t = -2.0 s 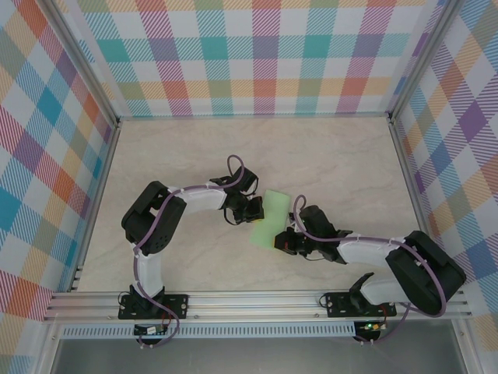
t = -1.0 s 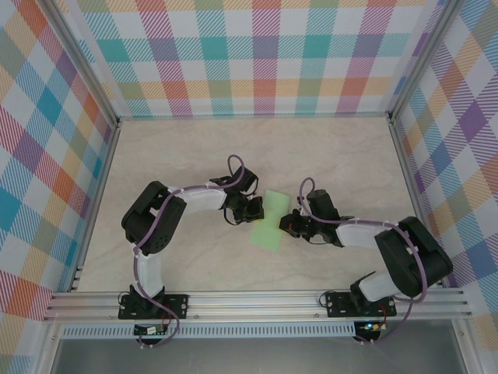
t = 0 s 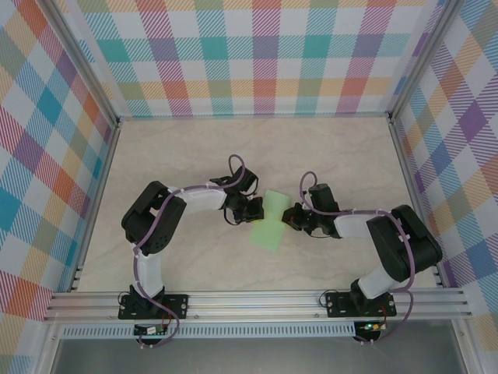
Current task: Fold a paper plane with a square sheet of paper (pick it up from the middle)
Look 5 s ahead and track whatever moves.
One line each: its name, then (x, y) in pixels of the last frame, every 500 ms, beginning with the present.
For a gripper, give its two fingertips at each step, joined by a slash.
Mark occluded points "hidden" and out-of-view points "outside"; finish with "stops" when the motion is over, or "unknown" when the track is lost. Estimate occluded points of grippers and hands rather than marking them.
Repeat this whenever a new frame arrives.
light green folded paper: (271, 220) (271, 220) (272, 221) (272, 221) (272, 221) (272, 222) (271, 223) (267, 226) (262, 227) stops
robot's left gripper: (262, 220)/(262, 220) (262, 220)/(262, 220) (262, 220)/(262, 220) (262, 220)/(262, 220) (262, 220)/(262, 220) (262, 220)/(262, 220) (262, 220)/(262, 220) (254, 226)/(254, 226) (243, 221)/(250, 217) (239, 223)/(247, 217) (240, 226)/(249, 220)
robot's right gripper: (281, 219)/(281, 219) (282, 218)/(282, 218) (282, 214)/(282, 214) (284, 201)/(284, 201) (285, 208)/(285, 208) (288, 200)/(288, 200) (288, 197)/(288, 197) (290, 198)/(291, 199) (276, 218)/(283, 221) (271, 231)/(278, 234) (269, 232)/(276, 235)

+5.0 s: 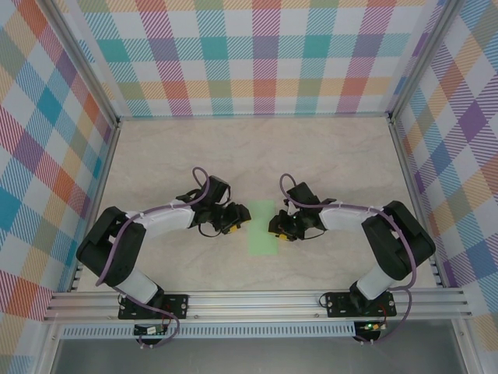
robot's left gripper: (240, 226)/(249, 220) (241, 229)/(251, 222) (244, 230)/(255, 224) (248, 230)/(257, 224) (246, 228)/(255, 223) (245, 228)/(254, 223) (246, 226)/(256, 221) (244, 231)/(256, 225) (240, 245)/(251, 239) (245, 246)/(254, 240) (245, 247)/(254, 242)

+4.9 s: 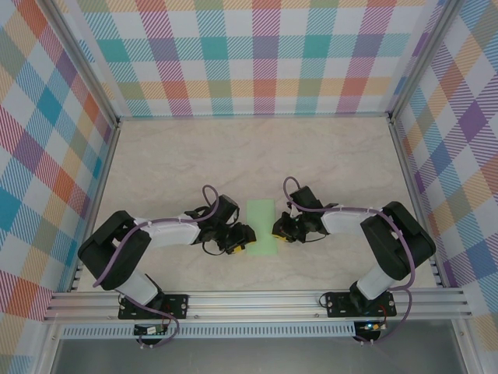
robot's left gripper: (245, 247)/(254, 242) (250, 245)/(258, 241) (251, 242)/(259, 238) (252, 232)/(258, 227) (252, 229)/(258, 224) (254, 225)/(258, 222) (255, 224)/(258, 221) (255, 224)/(259, 221) (255, 224)/(258, 221) (251, 224)/(257, 220) (230, 220)/(239, 214)
robot's right gripper: (273, 235)/(276, 236) (273, 235)/(275, 237) (273, 235)/(275, 236) (272, 234)/(275, 236) (272, 233)/(277, 236) (267, 238)/(278, 239) (242, 248)/(256, 242) (250, 248)/(262, 243) (254, 245)/(260, 243) (255, 241)/(256, 241) (265, 236)/(265, 236)

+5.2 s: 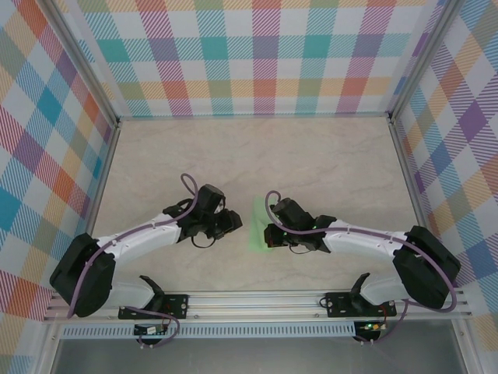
robot's left gripper: (233, 229)/(240, 225) (250, 243)/(253, 241) (246, 245)/(248, 245) (238, 243)/(240, 243) stops

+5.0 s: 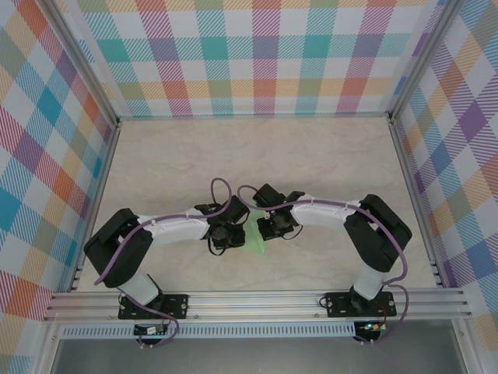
robot's left gripper: (236, 243)/(239, 243) (236, 243)/(239, 243) (236, 243)/(239, 243) (237, 226)/(237, 226) (251, 224)/(251, 224) (254, 226)/(254, 226) (253, 229)/(253, 229) stops
robot's right gripper: (266, 234)/(268, 234) (265, 234)/(267, 233) (266, 235)/(267, 234) (266, 235)/(267, 234) (266, 235)/(267, 234) (266, 235)/(267, 234) (263, 235)/(268, 234) (261, 225)/(269, 225) (252, 237)/(252, 237) (251, 239)/(251, 239) (252, 242)/(252, 242)

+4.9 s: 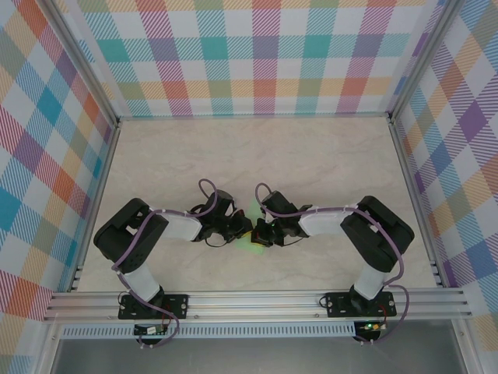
robot's right gripper: (252, 242)/(252, 242) (253, 241)/(253, 241) (256, 245)/(256, 246) (258, 249)/(259, 249) (258, 249)/(259, 249) (259, 253)/(259, 253) (264, 258)/(265, 258) (259, 245)/(261, 246) (258, 248)/(258, 248) stops

